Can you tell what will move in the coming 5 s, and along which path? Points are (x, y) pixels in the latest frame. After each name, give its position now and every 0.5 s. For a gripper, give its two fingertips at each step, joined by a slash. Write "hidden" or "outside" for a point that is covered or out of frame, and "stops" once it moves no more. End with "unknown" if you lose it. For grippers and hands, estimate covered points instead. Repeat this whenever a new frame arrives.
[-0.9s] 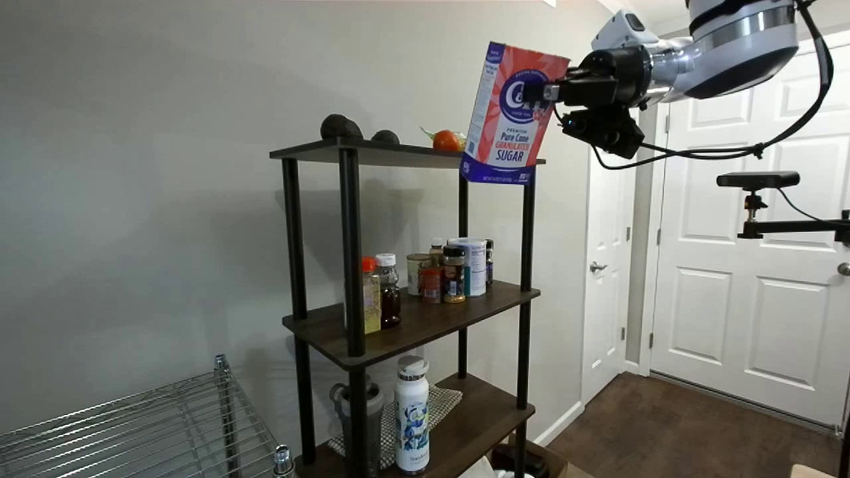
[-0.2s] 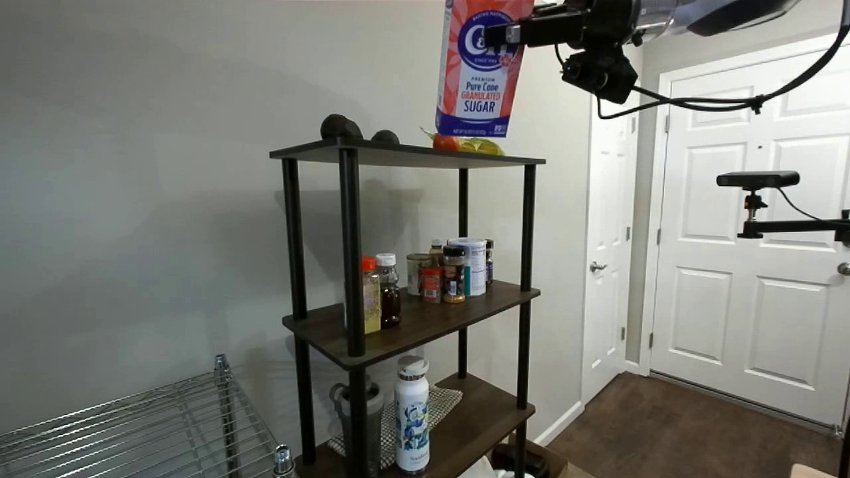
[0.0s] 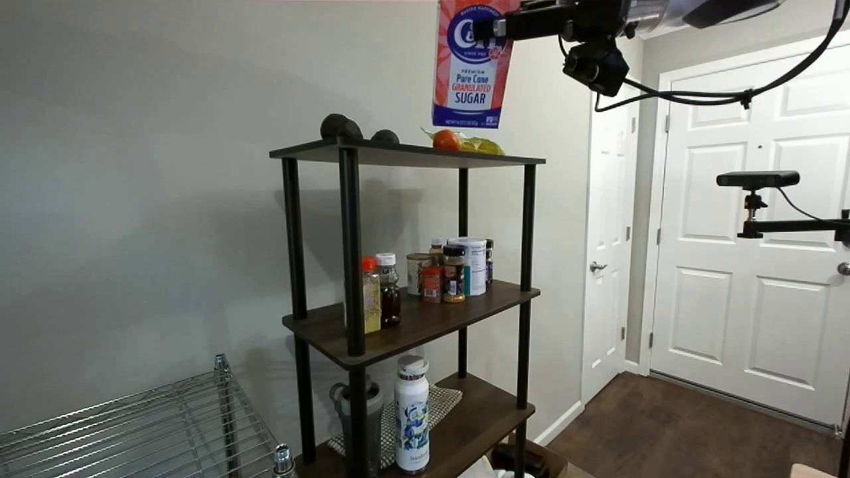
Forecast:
pink and blue sugar box: (473, 50) (455, 82) (441, 74) (430, 65) (419, 56) (412, 63) (402, 72) (399, 77) (399, 92) (400, 100) (400, 102)
gripper: (466, 31)/(471, 34) (448, 62)/(448, 66) (438, 51)/(435, 55) (426, 27)/(424, 25) (412, 34)/(412, 26) (408, 46)/(407, 38) (400, 56)/(397, 48) (395, 61)/(392, 54) (399, 78)/(395, 72) (399, 88)/(395, 83) (399, 89)/(394, 84)

